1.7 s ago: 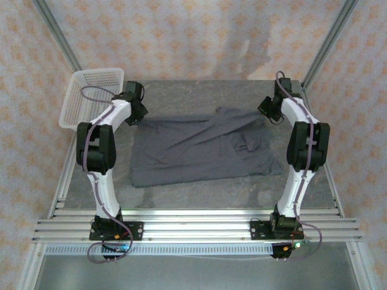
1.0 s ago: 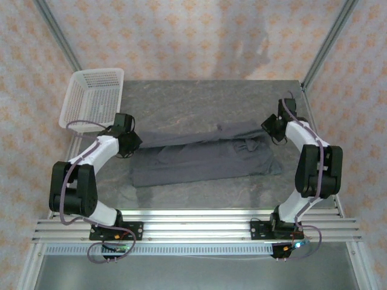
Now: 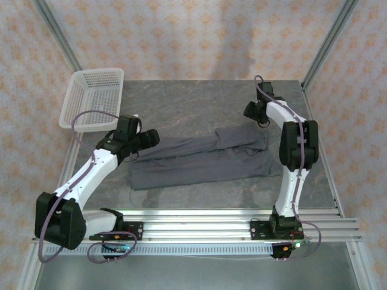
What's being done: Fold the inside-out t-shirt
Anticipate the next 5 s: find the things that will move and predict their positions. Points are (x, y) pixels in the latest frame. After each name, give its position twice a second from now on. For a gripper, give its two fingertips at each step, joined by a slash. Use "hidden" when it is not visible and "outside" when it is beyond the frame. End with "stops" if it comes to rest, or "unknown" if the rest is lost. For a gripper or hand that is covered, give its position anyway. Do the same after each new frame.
dark gray t-shirt: (206, 157) (205, 158) (205, 158) (204, 159) (204, 159) (204, 159) (204, 159) (204, 158) (204, 150) (203, 143) (198, 139)
robot's left gripper: (140, 141)/(155, 136) (139, 147)/(155, 143) (137, 144)/(153, 140) (139, 143)/(155, 138) (156, 148)/(171, 145) (154, 150)/(169, 147) (153, 151)/(168, 148) (154, 151)/(169, 148) (171, 161)/(171, 161) (178, 137)/(178, 137) (187, 104)/(187, 104)
robot's right gripper: (248, 114)/(256, 117) (247, 121)/(248, 122) (256, 114)/(256, 114) (259, 152)/(264, 156) (230, 120)/(239, 124) (224, 131)/(230, 134) (226, 134)/(226, 134) (216, 162)/(221, 164) (256, 140)/(256, 140) (253, 147)/(253, 147) (215, 171)/(215, 171)

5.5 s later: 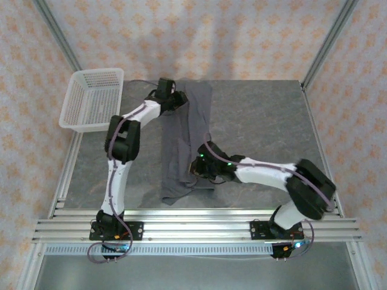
dark gray t-shirt: (186, 140) (186, 140) (186, 140) (186, 140) (186, 140) (186, 140) (186, 140) (186, 140) (186, 140) (187, 136) (188, 124)
robot's left gripper: (181, 101)/(185, 98) (160, 125)/(170, 120) (155, 177)/(168, 172) (159, 189)/(171, 183) (156, 190)/(167, 185) (157, 188)/(164, 184) (157, 185)/(169, 179) (159, 180)/(168, 176) (162, 178)/(167, 175) (164, 184)/(164, 184) (169, 147)/(169, 147)
robot's right gripper: (192, 169)/(193, 169) (213, 170)/(221, 172) (209, 178)/(214, 181) (199, 185)/(204, 187) (202, 183)/(202, 183) (204, 182)/(204, 182) (205, 181)/(205, 181) (205, 181)/(205, 181) (205, 182)/(205, 182) (216, 188)/(216, 188) (214, 140)/(214, 140)

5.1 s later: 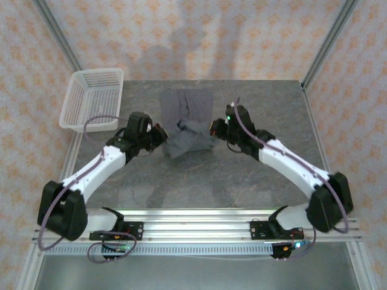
dark gray t-shirt: (188, 121) (187, 117) (188, 117) (188, 117) (189, 126) (191, 139) (193, 151) stops
robot's left gripper: (166, 135)/(166, 135) (169, 109)/(169, 109) (152, 109)/(161, 101) (160, 141)/(168, 136) (168, 140)/(168, 140) (167, 177)/(174, 174) (167, 162)/(175, 158) (178, 159)/(182, 157) (179, 130)/(180, 129) (164, 128)/(170, 120) (161, 128)/(169, 124)
robot's right gripper: (213, 126)/(213, 126) (204, 95)/(204, 95) (209, 89)/(217, 92) (210, 132)/(217, 135) (210, 135)/(210, 135) (223, 169)/(229, 171) (219, 137)/(228, 142) (217, 136)/(219, 137) (215, 126)/(215, 126) (222, 116)/(226, 119) (217, 129)/(223, 132)

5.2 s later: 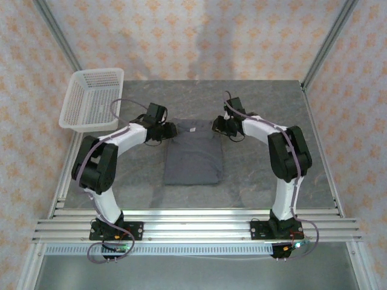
dark gray t-shirt: (193, 153) (193, 153) (193, 153) (193, 153) (193, 153) (193, 152) (189, 101) (187, 154) (184, 143) (183, 139) (178, 137)
robot's left gripper: (166, 134)/(173, 131) (166, 123)/(173, 120) (160, 122)/(171, 118) (163, 131)/(174, 127) (166, 128)/(177, 123) (175, 126)/(175, 126) (164, 86)/(164, 86) (161, 161)/(161, 161) (155, 139)/(155, 139) (156, 137)/(156, 137) (151, 141)/(154, 140)
robot's right gripper: (215, 128)/(220, 129) (215, 126)/(221, 128) (216, 124)/(227, 127) (211, 125)/(217, 127) (211, 126)/(212, 126) (211, 127)/(211, 127) (214, 82)/(215, 82) (215, 149)/(215, 149) (211, 125)/(211, 125) (203, 123)/(203, 123) (196, 120)/(202, 122)

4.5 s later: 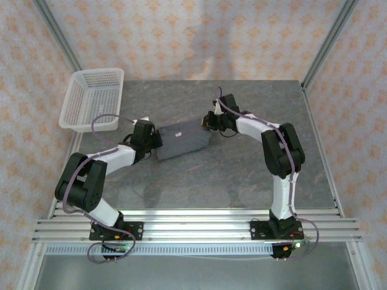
dark gray t-shirt: (183, 139) (178, 137) (177, 137) (177, 138) (186, 150) (187, 151) (187, 150) (192, 151) (217, 152) (241, 153) (250, 145)
robot's left gripper: (156, 137)/(156, 137) (151, 141)/(154, 140) (142, 135)/(148, 132) (158, 151)/(163, 148) (159, 160)/(166, 156) (159, 159)/(165, 156) (151, 148)/(159, 141) (172, 148)/(179, 143) (218, 150)/(228, 146) (193, 129)/(207, 130) (179, 142)/(193, 146)
robot's right gripper: (204, 123)/(204, 123) (196, 120)/(201, 122) (198, 120)/(205, 123) (197, 136)/(197, 136) (211, 149)/(214, 150) (197, 151)/(197, 151) (207, 133)/(218, 139) (222, 141)/(232, 150) (243, 148)/(248, 161) (243, 157)/(245, 171) (239, 153)/(240, 159)

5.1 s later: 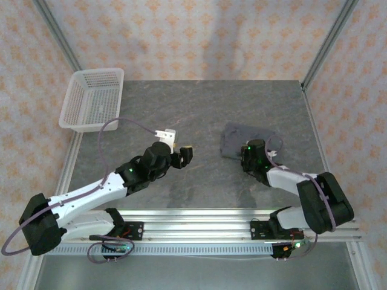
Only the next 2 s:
dark gray t-shirt: (251, 143) (272, 117) (283, 96) stops
robot's left gripper: (175, 144)/(190, 147) (158, 146)/(174, 148) (146, 150)/(162, 151) (125, 149)/(149, 146) (104, 146)/(128, 141)
robot's right gripper: (244, 149)/(243, 154) (264, 125)/(264, 127) (276, 102)/(277, 106) (273, 105)/(277, 114) (273, 129)/(289, 141)

